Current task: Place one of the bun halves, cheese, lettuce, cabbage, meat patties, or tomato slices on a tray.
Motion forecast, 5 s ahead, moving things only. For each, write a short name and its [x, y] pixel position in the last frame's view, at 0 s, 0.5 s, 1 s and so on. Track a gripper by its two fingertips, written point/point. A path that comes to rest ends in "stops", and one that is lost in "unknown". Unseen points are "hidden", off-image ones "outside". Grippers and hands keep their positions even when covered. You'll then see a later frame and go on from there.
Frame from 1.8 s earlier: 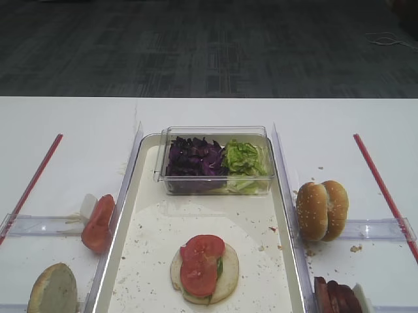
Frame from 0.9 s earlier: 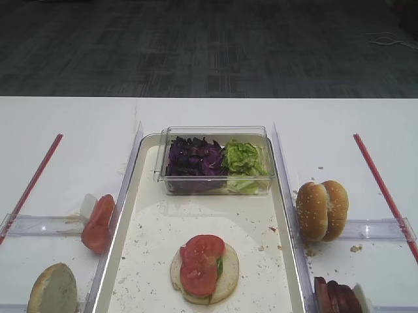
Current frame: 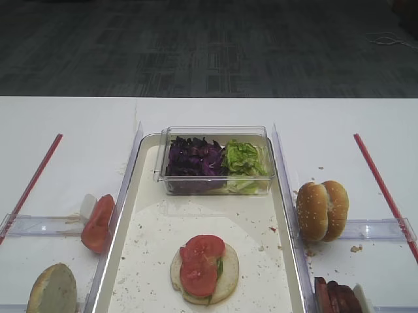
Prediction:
robot's right gripper: outside outside outside outside outside [381, 305]/outside [310, 299]/[360, 293] outside/[336, 312] outside/[332, 310] [285, 308]/[327, 302] [289, 311]/[331, 303]

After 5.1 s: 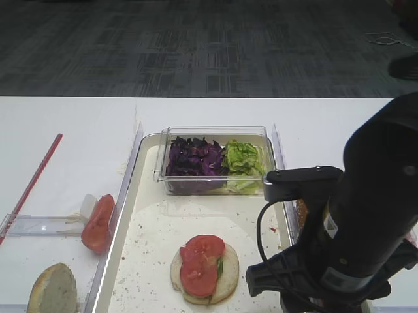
round meat patty slice: hidden hidden hidden hidden hidden hidden hidden hidden hidden [323, 299] [324, 287]
robot's right gripper: [289, 312]/[331, 304] [291, 312]/[329, 304] [319, 310]/[329, 308] [321, 307]/[331, 305] [322, 304]/[331, 302] [320, 307]/[330, 304] [320, 304]/[329, 301] [320, 301]/[329, 299] [320, 301]/[329, 298] [320, 289]/[330, 287] [324, 276]/[333, 274]

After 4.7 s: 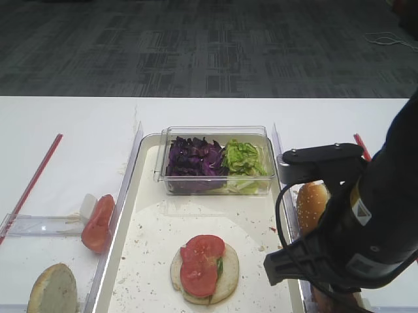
round meat patty slice: [323, 299] [324, 283] [327, 276] [351, 249] [332, 233] [272, 227] [249, 236] [224, 244] [202, 255] [195, 259] [200, 261]
robot's right gripper: [321, 289]/[330, 287] [324, 276]/[334, 273] [322, 271]/[331, 269] [353, 241]/[363, 239] [324, 233]/[332, 232] [279, 218]/[287, 218] [247, 232]/[254, 233] [211, 227]/[218, 227] [201, 247]/[208, 247] [195, 256]/[202, 255] [193, 255]/[208, 254]

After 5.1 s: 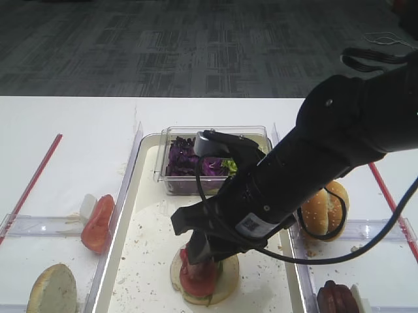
robot's right gripper: [190, 256]/[211, 253] [188, 264]/[223, 258] [187, 266]/[223, 260] [183, 221]/[220, 215] [210, 223]/[244, 207] [252, 227]/[277, 199] [259, 225]/[284, 196] [298, 198]/[329, 180] [389, 177]/outside outside outside

